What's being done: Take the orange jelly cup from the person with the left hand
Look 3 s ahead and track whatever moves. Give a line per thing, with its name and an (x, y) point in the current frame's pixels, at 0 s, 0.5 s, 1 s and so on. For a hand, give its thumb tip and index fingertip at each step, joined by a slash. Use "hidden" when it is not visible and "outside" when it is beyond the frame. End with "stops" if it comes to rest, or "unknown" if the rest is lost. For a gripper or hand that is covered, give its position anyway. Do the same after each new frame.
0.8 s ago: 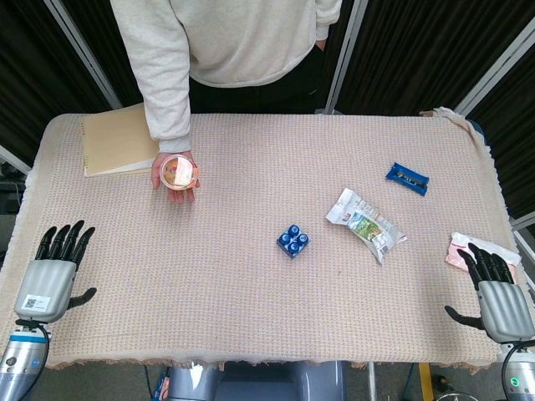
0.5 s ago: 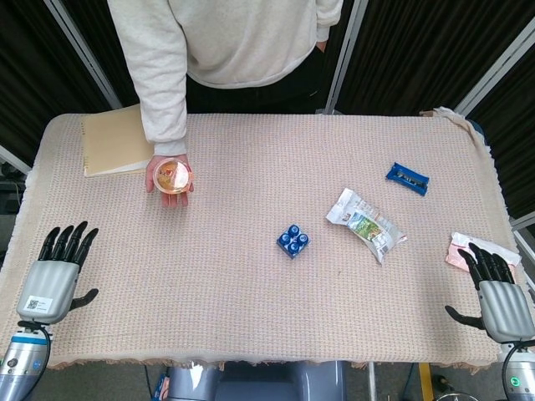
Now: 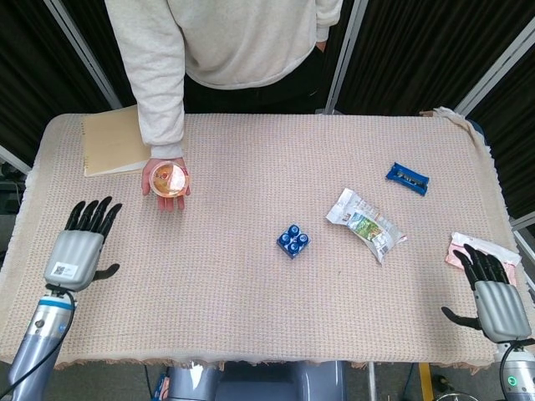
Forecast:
orange jelly cup: (169, 179) (169, 179) hidden hidden (176, 189) (162, 223) (144, 267)
left robot hand: (118, 266)/(120, 205) (156, 216)/(161, 162) (173, 202)/(180, 156) (178, 199)/(184, 162) (186, 203)/(189, 172) (174, 237)/(177, 210) (154, 278)/(159, 254)
right robot hand: (443, 308)/(455, 251) (444, 310)/(457, 253) (445, 310)/(459, 252) (447, 310)/(459, 255) (448, 309)/(461, 255) (450, 309)/(464, 255) (452, 309)/(468, 255)
person's hand: (145, 194)/(161, 210) (145, 195)/(161, 210) (141, 195)/(161, 211) (146, 198)/(167, 213) (149, 197)/(172, 214) (150, 198)/(175, 216) (150, 199)/(176, 216)

